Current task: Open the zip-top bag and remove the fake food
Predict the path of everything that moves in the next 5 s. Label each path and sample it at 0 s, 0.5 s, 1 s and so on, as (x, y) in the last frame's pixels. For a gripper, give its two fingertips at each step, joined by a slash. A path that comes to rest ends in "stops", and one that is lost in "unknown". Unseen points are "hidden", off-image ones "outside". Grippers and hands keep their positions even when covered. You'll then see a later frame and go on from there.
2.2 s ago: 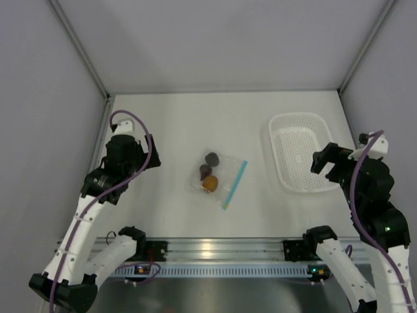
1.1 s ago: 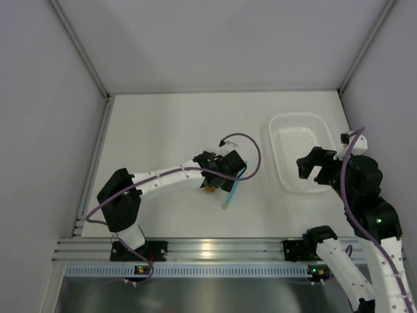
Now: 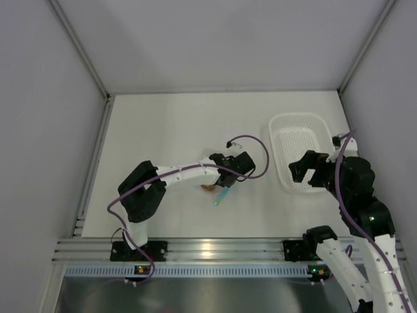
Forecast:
clear zip-top bag with blue seal: (215, 176) (228, 160) (233, 157) (232, 150) (235, 159) (233, 173) (235, 175) (235, 177) (232, 178) (234, 177) (237, 175)
orange-brown fake fruit: (208, 183) (221, 174) (231, 174) (230, 169) (242, 176) (242, 187) (244, 189) (245, 190) (245, 190) (248, 186) (251, 182)
purple fake fig: hidden hidden hidden (224, 160) (234, 165) (230, 178) (231, 181) (230, 184) (229, 186) (232, 184) (234, 182)
dark round fake fruit: hidden hidden hidden (219, 151) (225, 158) (217, 173) (219, 177) (218, 183) (216, 186) (218, 186) (220, 185)
robot's left gripper: (216, 178)/(216, 178) (222, 165)/(222, 165) (228, 166)/(228, 166) (214, 168)/(227, 166) (197, 152)/(219, 155) (209, 151)/(224, 168) (219, 152)/(228, 175) (225, 156)/(231, 178) (232, 165)/(233, 172) (234, 167)/(234, 167) (231, 162)/(231, 162)
robot's right gripper: (291, 164)/(316, 165) (266, 164)/(283, 166) (239, 168)/(250, 167) (236, 154)/(236, 154) (235, 155)/(235, 155) (239, 170)/(239, 169) (240, 173)/(240, 172) (238, 176)/(238, 175) (238, 175)/(239, 175) (238, 172)/(243, 161) (261, 165)/(283, 149)

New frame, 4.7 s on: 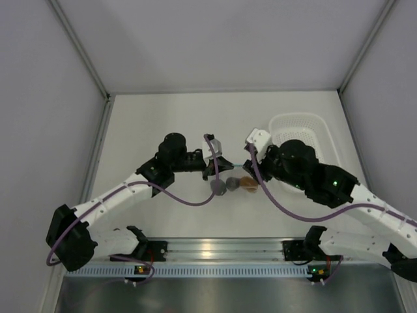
clear zip-top bag with blue seal: (235, 177) (238, 175) (239, 181) (240, 183) (239, 183) (239, 182) (239, 180) (239, 179) (239, 178) (239, 179) (241, 188)
orange-brown fake fruit: (249, 185) (252, 180) (257, 188) (258, 190) (262, 191) (263, 191) (263, 189) (263, 187) (263, 187) (263, 187) (266, 189)
purple fake fig: (233, 184) (235, 181) (240, 187) (241, 190) (247, 191) (250, 191) (250, 190) (250, 188) (250, 187) (250, 188) (256, 195)
dark round fake fruit: (218, 187) (220, 185) (223, 190) (225, 193) (233, 194) (236, 196) (237, 193) (238, 191) (238, 190) (237, 191) (245, 203)
robot's left gripper: (234, 167)/(234, 167) (231, 161)/(231, 161) (231, 166)/(231, 166) (230, 167)/(230, 167) (233, 155)/(234, 170) (254, 157)/(253, 169) (257, 159)/(256, 172) (254, 156)/(254, 165) (254, 161)/(254, 162) (255, 162)/(255, 163) (249, 166)/(249, 166)
robot's right gripper: (244, 166)/(254, 153) (263, 168)/(282, 152) (262, 174)/(271, 163) (260, 172)/(261, 171) (255, 173)/(256, 172) (254, 173)/(254, 172) (255, 170)/(255, 170) (254, 166)/(254, 165) (253, 167)/(253, 167) (253, 167)/(253, 167) (261, 165)/(261, 164)

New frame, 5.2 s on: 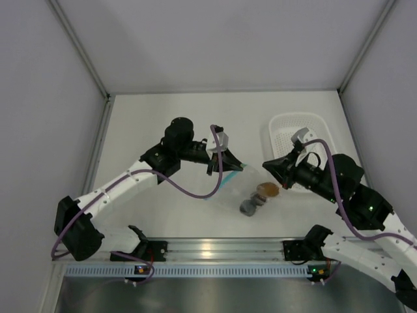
clear zip-top bag with blue seal: (241, 192) (236, 192) (238, 196) (232, 196) (234, 196) (234, 193) (231, 195) (231, 196) (240, 183) (251, 175) (253, 175)
orange-brown fake fruit: (268, 190) (260, 194) (261, 199) (257, 194) (258, 199) (259, 196) (256, 199) (255, 201) (264, 188) (275, 183) (276, 185)
purple fake fig: (258, 198) (247, 199) (248, 203) (243, 198) (245, 203) (246, 199) (243, 202) (243, 205) (252, 191) (262, 185) (263, 186)
dark round fake fruit: (248, 207) (235, 204) (237, 209) (233, 203) (234, 207) (235, 204) (232, 207) (231, 210) (241, 195) (248, 187) (249, 189)
robot's left gripper: (243, 168)/(243, 168) (242, 176)/(242, 176) (241, 179)/(241, 179) (240, 181)/(240, 182) (239, 177)/(239, 178) (239, 175)/(239, 176) (237, 179)/(237, 179) (236, 178)/(236, 178) (231, 170)/(231, 171) (223, 166)/(223, 167) (219, 164)/(219, 166)
robot's right gripper: (263, 163)/(264, 162) (245, 177)/(251, 166) (241, 183)/(244, 175) (240, 179)/(241, 178) (242, 175)/(242, 174) (243, 173)/(243, 172) (238, 182)/(239, 179) (236, 180)/(237, 179) (246, 167)/(247, 166) (268, 159)/(268, 159) (270, 158)/(270, 158)

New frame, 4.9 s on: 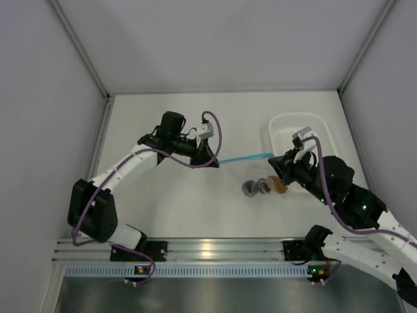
clear zip-top bag with blue seal: (254, 175) (248, 181) (248, 182) (247, 182) (234, 165) (214, 152) (215, 160) (223, 159) (225, 162) (224, 160) (227, 164)
orange-brown fake fruit: (277, 185) (272, 190) (271, 190) (271, 191) (251, 176) hidden hidden (221, 155) (225, 153) (227, 151) (232, 157)
purple fake fig: (263, 186) (259, 190) (258, 191) (258, 193) (236, 174) (208, 161) (210, 170) (221, 168) (220, 166) (216, 167) (221, 169)
dark round fake fruit: (250, 188) (246, 192) (245, 194) (244, 194) (223, 176) (205, 171) (210, 182) (222, 179) (219, 178) (211, 173) (213, 176)
robot's left gripper: (219, 164)/(219, 165) (223, 156)/(222, 164) (236, 159)/(234, 168) (238, 166)/(238, 167) (229, 151)/(229, 151) (213, 155)/(213, 155) (218, 151)/(218, 151) (217, 150)/(217, 150) (209, 148)/(209, 148) (220, 146)/(220, 146) (230, 149)/(230, 149)
robot's right gripper: (270, 158)/(271, 158) (262, 166)/(262, 165) (258, 168)/(259, 167) (258, 168)/(259, 168) (252, 168)/(261, 161) (239, 164)/(255, 160) (226, 160)/(243, 161) (230, 155)/(236, 155) (254, 157)/(260, 156) (242, 161)/(249, 160) (237, 156)/(243, 155)

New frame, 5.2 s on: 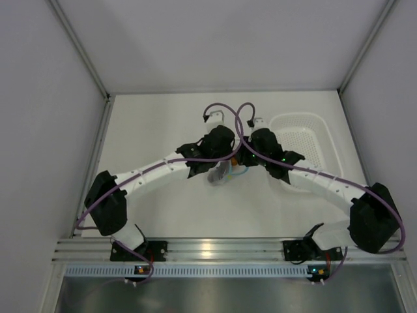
clear zip-top bag with blue seal: (227, 166) (226, 165) (222, 164) (216, 164) (210, 165) (210, 164) (212, 160) stops
orange-brown fake fruit: (235, 158) (231, 157) (222, 153) hidden hidden hidden (214, 155) (213, 155) (223, 158) (263, 143) (287, 149)
purple fake fig: (222, 170) (221, 170) (217, 168) (211, 169) (204, 170) (205, 169) (209, 166) (214, 167) (211, 168) stops
robot's left gripper: (230, 149)/(230, 149) (224, 156)/(224, 156) (213, 157)/(213, 157) (200, 158)/(200, 158) (197, 158)/(197, 158) (200, 150)/(200, 150) (199, 150)/(199, 150) (199, 152)/(199, 152) stops
robot's right gripper: (235, 156)/(241, 156) (227, 151)/(233, 152) (218, 151)/(228, 152) (205, 155)/(217, 155) (204, 157)/(213, 156) (208, 158)/(218, 157) (210, 151)/(220, 148) (209, 155)/(218, 153) (216, 160)/(224, 157) (259, 136)/(269, 136) (289, 144)/(300, 146)

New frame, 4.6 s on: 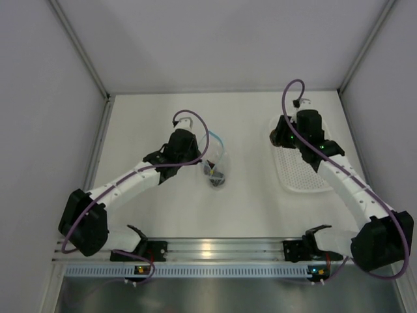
clear zip-top bag with blue seal: (214, 161) (214, 161) (213, 161) (213, 163) (211, 166) (208, 173) (204, 182) (201, 187) (204, 185) (206, 181) (208, 178)
orange-brown fake fruit: (277, 137) (290, 153) (301, 171) (307, 183) (307, 183) hidden (307, 181) (307, 182) hidden hidden (308, 183)
purple fake fig: (210, 168) (209, 168) (209, 169) (208, 169) (207, 171) (205, 177) (203, 181) hidden hidden hidden hidden
dark round fake fruit: (217, 179) (216, 180) (215, 181) (214, 182) (212, 184) (208, 188) (201, 196) (197, 202) (203, 200) (201, 198) (200, 198)
robot's left gripper: (200, 154)/(200, 154) (200, 154)/(200, 154) (200, 154)/(200, 154) (203, 154)/(203, 154) (202, 156)/(202, 156) (198, 160)/(198, 160) (191, 168)/(191, 168) (191, 169)/(191, 169) (192, 168)/(192, 168) (195, 167)/(195, 167) (196, 166)/(196, 166)
robot's right gripper: (273, 135)/(283, 137) (288, 146)/(302, 149) (279, 144)/(293, 147) (222, 145)/(229, 143) (205, 155)/(211, 154) (200, 166)/(208, 164) (194, 183)/(205, 180) (196, 193)/(207, 190) (200, 184)/(211, 181) (203, 171)/(215, 167) (224, 149)/(237, 146)

